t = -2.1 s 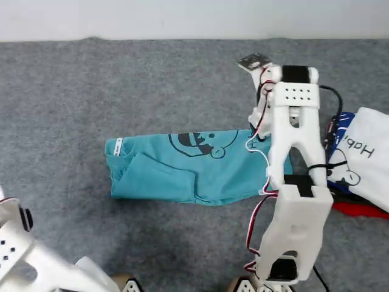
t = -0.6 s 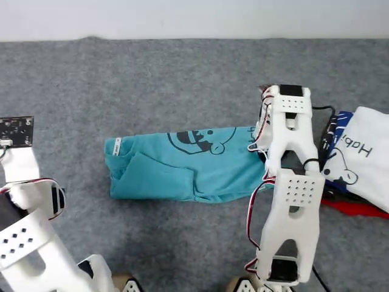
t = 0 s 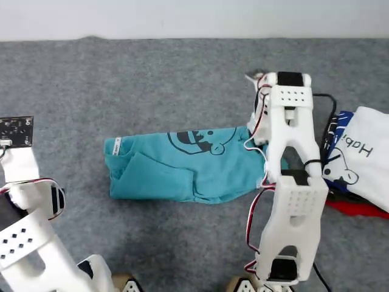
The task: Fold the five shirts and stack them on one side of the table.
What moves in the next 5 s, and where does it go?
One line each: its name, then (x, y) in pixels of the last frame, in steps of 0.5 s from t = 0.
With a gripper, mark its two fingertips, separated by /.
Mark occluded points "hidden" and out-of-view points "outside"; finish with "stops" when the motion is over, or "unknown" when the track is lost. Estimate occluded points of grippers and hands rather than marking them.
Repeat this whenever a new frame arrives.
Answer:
teal printed shirt: (191, 164) (173, 164) (161, 169) (158, 169) (162, 163) (176, 163) (174, 164) (158, 167) stops
right gripper: (263, 144)/(267, 142) (207, 139)/(212, 137) (157, 163)/(161, 160) (148, 156)/(153, 153) (174, 127)/(178, 124) (209, 127)/(213, 125) (208, 137)/(213, 135) (165, 151)/(170, 147) (139, 150)/(146, 144) (143, 144)/(150, 138) (164, 143)/(170, 138)

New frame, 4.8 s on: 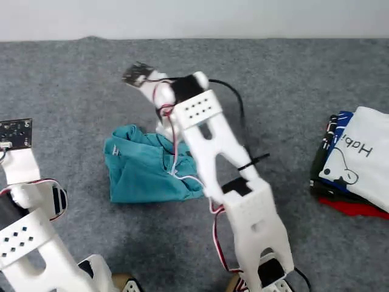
teal printed shirt: (155, 167) (155, 167) (155, 167) (154, 167) (153, 168) (151, 170) (149, 173) (149, 173) (149, 173) (154, 170) (157, 168)
right gripper: (171, 134)/(177, 130) (153, 155)/(158, 151) (153, 167)/(157, 164) (149, 163)/(153, 160) (140, 165)/(145, 162) (126, 178)/(130, 174) (148, 157)/(151, 154) (179, 135)/(183, 133) (171, 140)/(175, 138) (185, 135)/(189, 133) (175, 129)/(180, 127)

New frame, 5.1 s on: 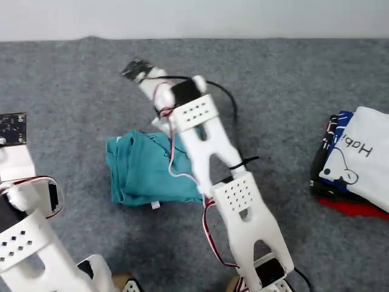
left gripper: (41, 195)/(48, 193) (68, 170)/(75, 170) (119, 149)/(128, 150) (120, 164)/(127, 165) (120, 178)/(127, 180) (122, 175)/(129, 176) (126, 160)/(132, 161) (129, 145)/(136, 145) (119, 156)/(125, 156) (111, 144)/(117, 144) (115, 149)/(122, 149)
right gripper: (168, 128)/(173, 126) (179, 131)/(183, 128) (191, 139)/(195, 136) (191, 138)/(195, 136) (190, 137)/(195, 135) (189, 137)/(194, 135) (187, 136)/(192, 134) (185, 136)/(190, 134) (197, 137)/(202, 135) (196, 128)/(201, 127) (191, 125)/(196, 123)

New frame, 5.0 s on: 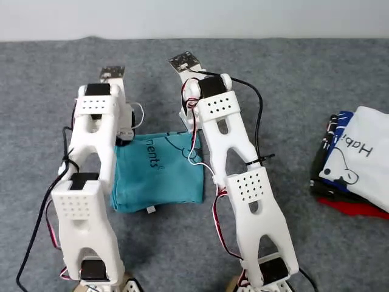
left gripper: (115, 149)/(122, 149) (105, 129)/(111, 129) (49, 131)/(55, 129) outside outside outside outside outside outside outside outside
right gripper: (191, 125)/(196, 123) (191, 125)/(196, 123) (178, 139)/(182, 137) (145, 180)/(149, 177) (125, 185)/(129, 182) (140, 162)/(144, 159) (136, 165)/(140, 161) (125, 162)/(129, 158) (127, 148)/(131, 144) (137, 145)/(140, 142) (128, 152)/(131, 148)

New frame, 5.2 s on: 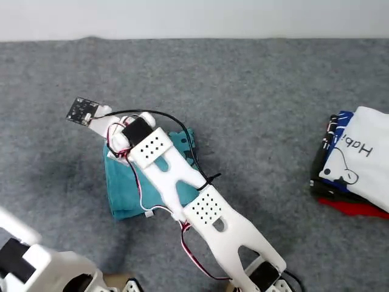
right gripper: (124, 155)/(128, 151) (128, 146)/(131, 143) (119, 165)/(123, 161) (121, 160)/(125, 157) (127, 148)/(131, 145) (141, 144)/(146, 141) (158, 141)/(163, 139) (176, 137)/(181, 137) (202, 134)/(207, 134) (190, 137)/(195, 136) (166, 148)/(172, 147)

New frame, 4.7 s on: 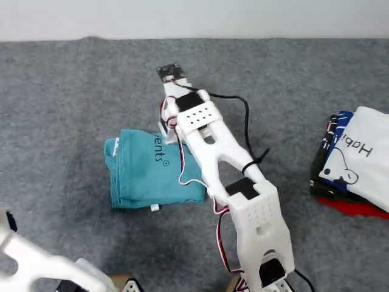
left gripper: (6, 228)/(11, 223) (6, 228)/(11, 223) (6, 228)/(11, 223) (6, 227)/(11, 223) (7, 224)/(13, 220) (27, 215)/(33, 213) (78, 196)/(84, 197) (109, 186)/(114, 187) (107, 184)/(112, 186) (87, 177)/(93, 179) (64, 175)/(71, 176)
right gripper: (175, 139)/(181, 137) (161, 155)/(166, 153) (146, 172)/(151, 170) (139, 180)/(144, 178) (161, 146)/(166, 144) (175, 126)/(180, 124) (178, 129)/(183, 127) (181, 132)/(186, 130) (184, 135)/(190, 133) (185, 136)/(190, 134) (178, 139)/(183, 137)

